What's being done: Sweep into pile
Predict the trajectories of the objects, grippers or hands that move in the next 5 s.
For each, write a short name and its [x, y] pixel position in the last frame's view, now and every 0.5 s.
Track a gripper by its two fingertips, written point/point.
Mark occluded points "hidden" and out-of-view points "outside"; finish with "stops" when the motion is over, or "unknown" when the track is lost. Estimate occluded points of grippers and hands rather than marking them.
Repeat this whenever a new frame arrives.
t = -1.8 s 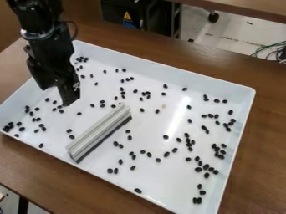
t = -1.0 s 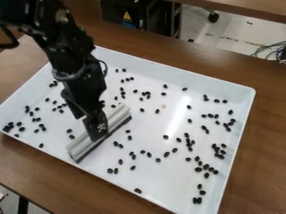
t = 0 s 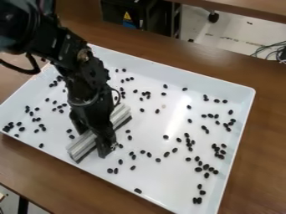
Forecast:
silver metal bar: [99, 132] [102, 133] [122, 138] [168, 151] [213, 163] [205, 156] [158, 132] [110, 108] [116, 109] [134, 117] [153, 125]
black beans: [127, 119] [127, 119] [127, 119] [127, 119] [127, 119] [125, 119] [116, 115] [108, 111] [103, 109] [99, 109] [95, 108]
black robot gripper: [82, 134]/[103, 157] [84, 136]/[99, 152] [103, 142]/[117, 154] [150, 156]/[167, 167] [196, 170]/[218, 179] [188, 166]/[209, 173] [142, 140]/[159, 148] [96, 114]/[109, 123] [101, 115]/[113, 124] [118, 122]/[131, 132] [135, 130]/[149, 140]

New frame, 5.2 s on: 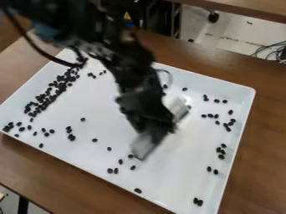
silver metal bar: [160, 128] [210, 141] [223, 131] [217, 123] [170, 107] [118, 90] [72, 86] [68, 90] [113, 113] [171, 142] [210, 154]
black beans: [93, 108] [93, 108] [93, 108] [93, 107] [89, 106] [84, 105] [79, 105] stops
black robot gripper: [142, 133]/[156, 143] [191, 148]/[209, 158] [205, 140]/[224, 148] [199, 132]/[217, 140] [154, 114]/[170, 122] [102, 95]/[117, 104] [56, 92]/[71, 100] [51, 95]/[66, 104] [95, 118]/[111, 129] [152, 147]/[167, 159] [190, 160]/[207, 172]

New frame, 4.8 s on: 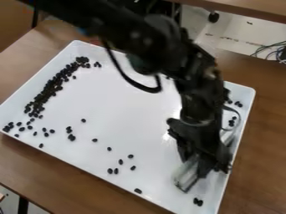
silver metal bar: [206, 159] [217, 147] [221, 135] [178, 116] [123, 102] [81, 96] [63, 90] [72, 92] [84, 101] [95, 108] [95, 108]
black robot gripper: [185, 164]/[201, 177] [198, 153]/[216, 165] [202, 143]/[220, 153] [161, 123]/[177, 132] [108, 108]/[123, 116] [65, 101]/[80, 110] [47, 96]/[62, 107] [55, 96]/[73, 107] [68, 104]/[89, 115] [79, 108]/[103, 120] [82, 96]/[109, 112]

